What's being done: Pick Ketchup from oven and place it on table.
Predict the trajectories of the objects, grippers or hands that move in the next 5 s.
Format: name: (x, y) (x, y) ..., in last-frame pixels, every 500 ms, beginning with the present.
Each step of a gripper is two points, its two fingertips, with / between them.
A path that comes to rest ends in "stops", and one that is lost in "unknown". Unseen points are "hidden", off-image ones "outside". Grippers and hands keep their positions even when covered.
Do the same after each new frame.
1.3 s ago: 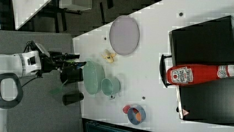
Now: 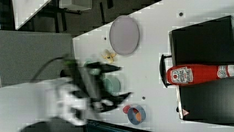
red ketchup bottle: (199, 74) (199, 73) (198, 71) (194, 69) (187, 67) (165, 61) (95, 47) (100, 56) (125, 70) (136, 70) (145, 71)
black robot gripper: (122, 68)/(132, 93) (147, 66)/(153, 89) (172, 64)/(175, 86) (182, 61)/(183, 83) (173, 59)/(175, 81) (148, 54)/(154, 76) (84, 49)/(94, 66) (92, 59)/(101, 72) (118, 72)/(124, 82) (128, 72)/(134, 83) (136, 72)/(141, 84)

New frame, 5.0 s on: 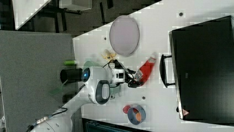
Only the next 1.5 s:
black robot gripper: (138, 73)/(143, 84) (112, 69)/(120, 81) (87, 65)/(96, 78) (62, 62)/(73, 75)

